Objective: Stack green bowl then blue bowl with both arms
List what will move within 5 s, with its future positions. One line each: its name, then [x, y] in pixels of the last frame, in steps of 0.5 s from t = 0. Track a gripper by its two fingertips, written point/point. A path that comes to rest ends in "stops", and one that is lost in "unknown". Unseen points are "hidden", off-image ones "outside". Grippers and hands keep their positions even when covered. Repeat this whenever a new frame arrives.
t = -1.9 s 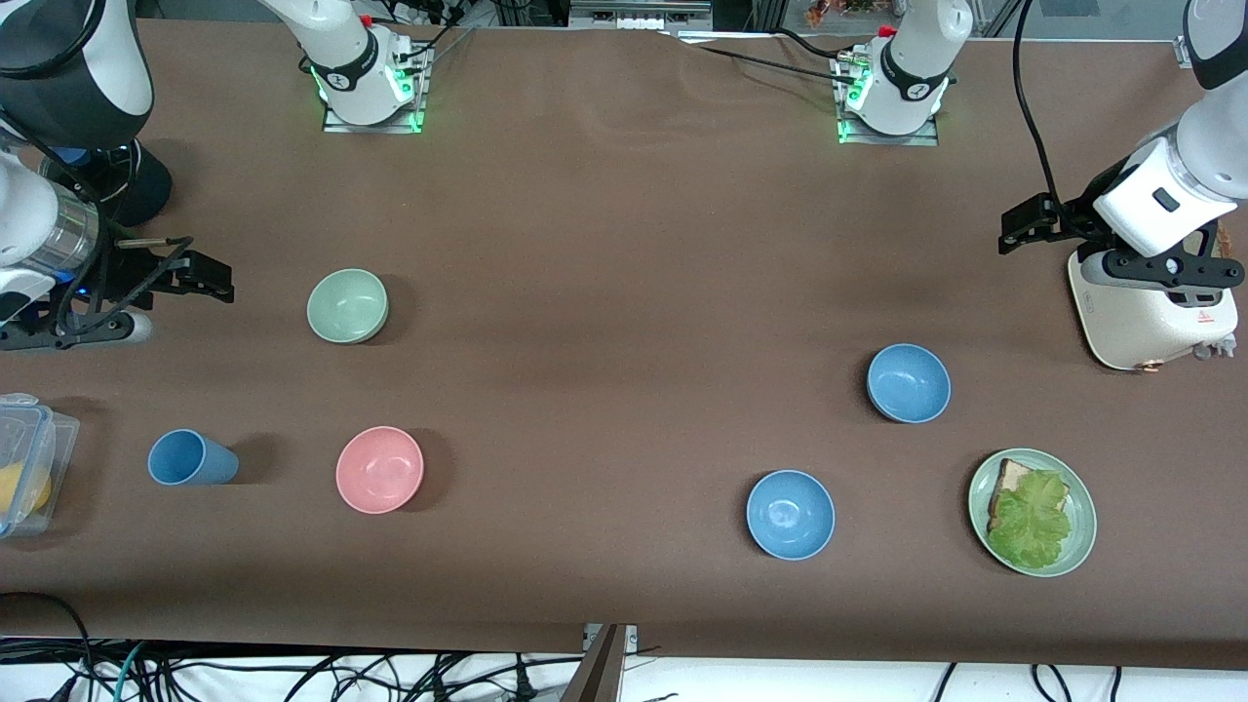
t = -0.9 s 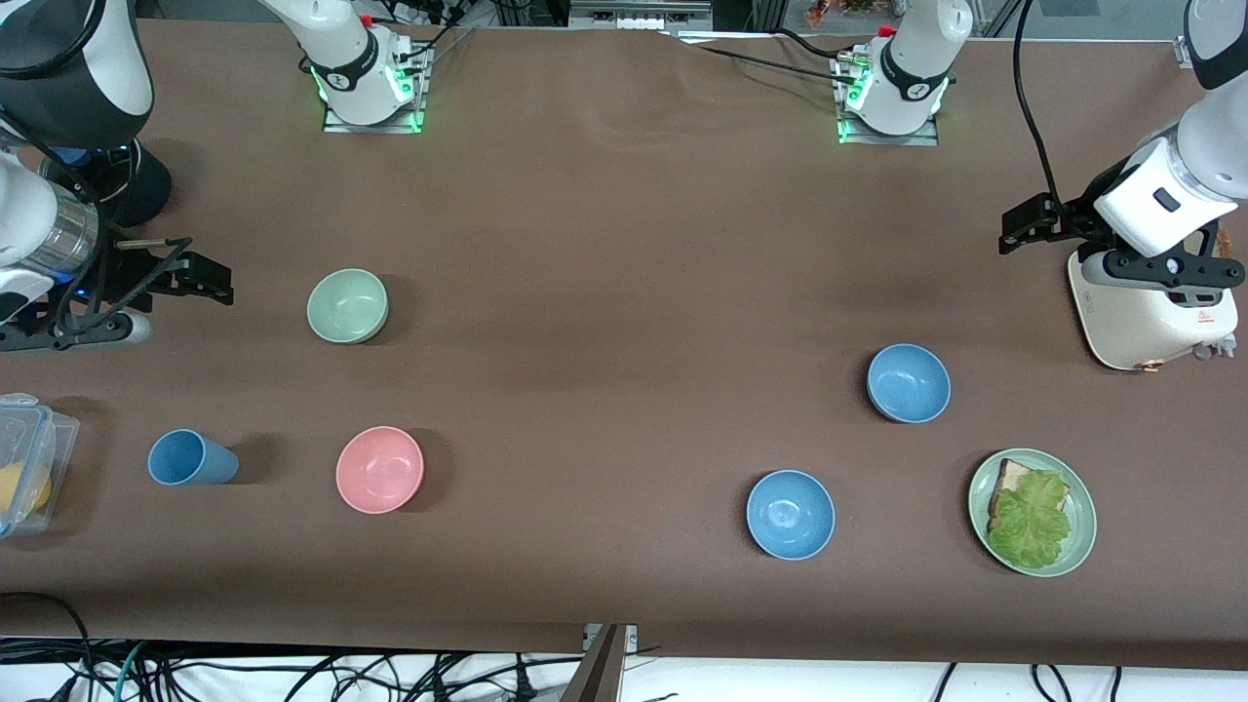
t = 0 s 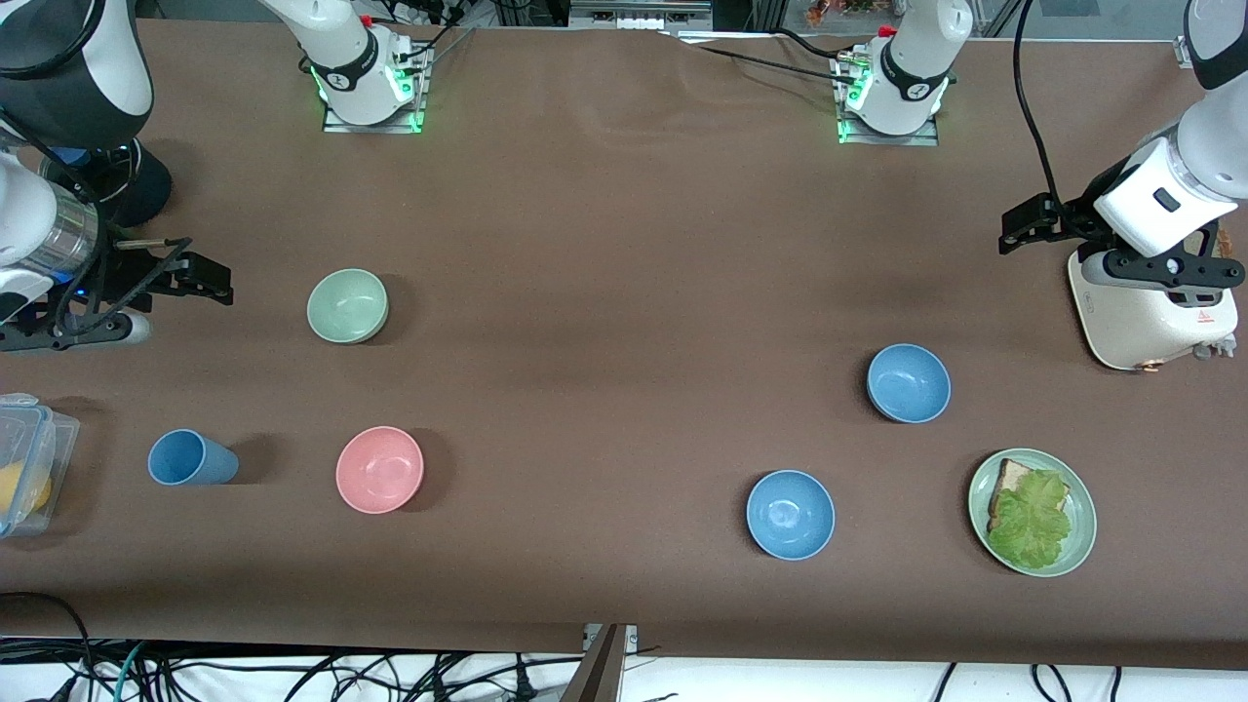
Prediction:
green bowl: [347, 306] [347, 306] [347, 306] [347, 306] [347, 306] [347, 306] [347, 306] [347, 306] [347, 306] [344, 314] [420, 329]
robot's right gripper: [154, 304]/[227, 297] [154, 304]/[227, 297] [153, 304]/[226, 297] [154, 304]/[227, 298] [165, 308]/[236, 302] [226, 315]/[288, 309] [290, 306]/[341, 300] [280, 310]/[329, 303] [299, 314]/[330, 309] [312, 317]/[314, 317] [341, 338]/[343, 338]

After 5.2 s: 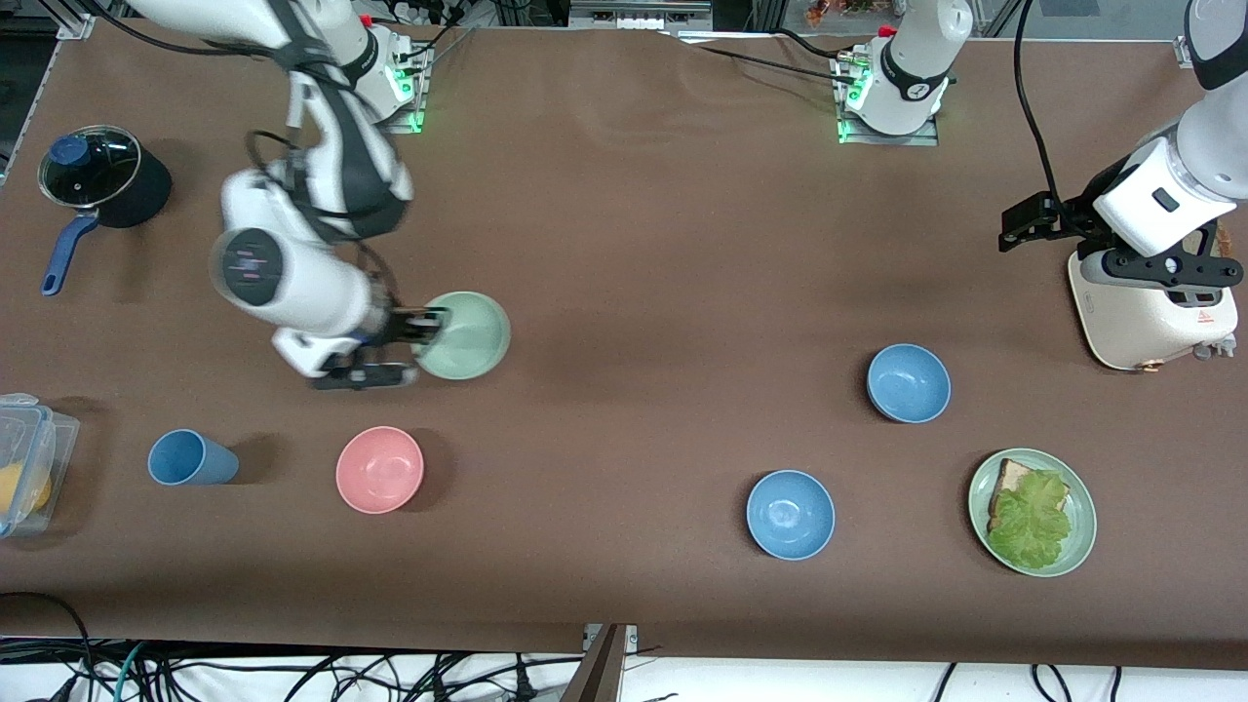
green bowl: [462, 335] [597, 335] [633, 344] stops
blue bowl: [909, 382] [909, 382] [909, 382] [909, 382] [909, 382] [909, 382] [908, 381] [908, 375] [907, 369] [791, 344] [681, 322]
robot's left gripper: [1004, 243]/[1076, 251] [1004, 243]/[1076, 250] [1004, 243]/[1076, 250] [1006, 244]/[1078, 251] [984, 277]/[1051, 282] [961, 361]/[1016, 373] [923, 368]/[973, 382] [931, 379]/[953, 385] [943, 381]/[946, 382] [862, 355]/[865, 356] [717, 334]/[721, 335]
robot's right gripper: [423, 337]/[425, 337] [594, 329]/[596, 329] [589, 336]/[602, 338] [473, 354]/[526, 365] [299, 328]/[365, 335] [202, 286]/[268, 288] [175, 270]/[246, 270] [175, 270]/[247, 269] [168, 271]/[241, 270] stops

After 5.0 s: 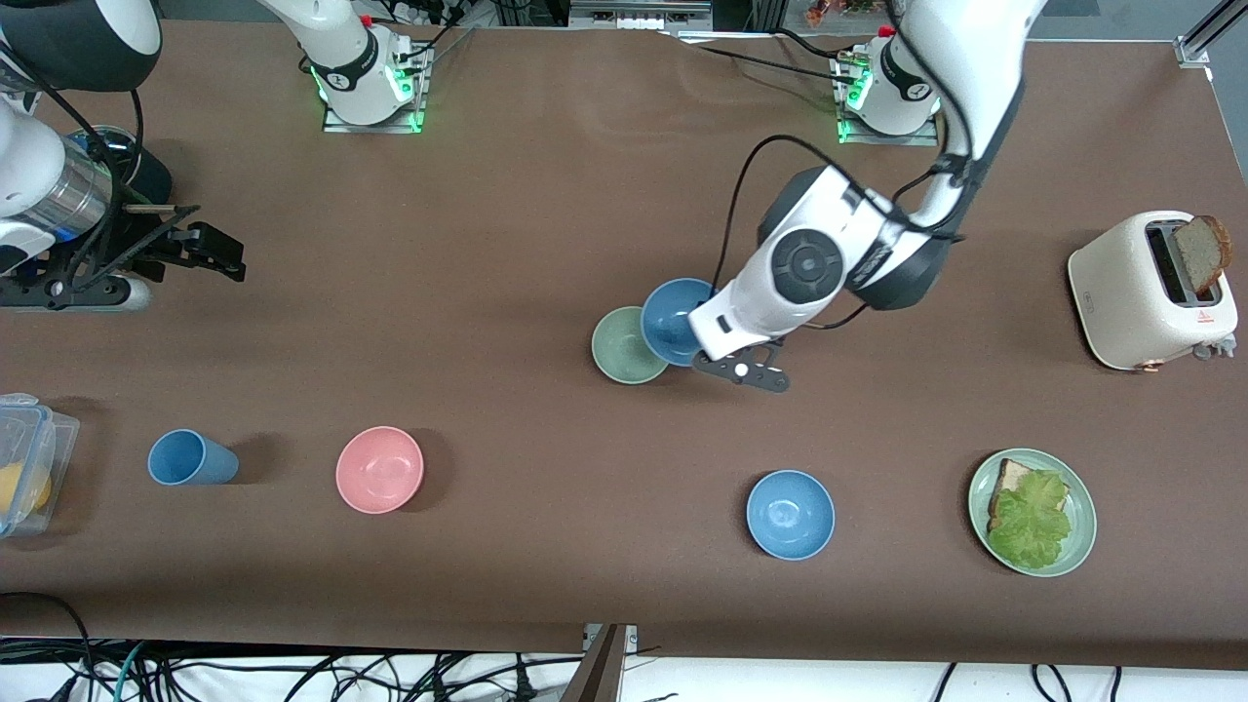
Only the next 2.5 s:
blue bowl: [684, 322] [641, 326] [627, 337] stops
robot's left gripper: [723, 333]/[726, 334] [678, 337]/[681, 338] [656, 339]/[664, 342] [647, 329]/[693, 345] [790, 333]/[855, 340] [947, 281]/[1020, 292]

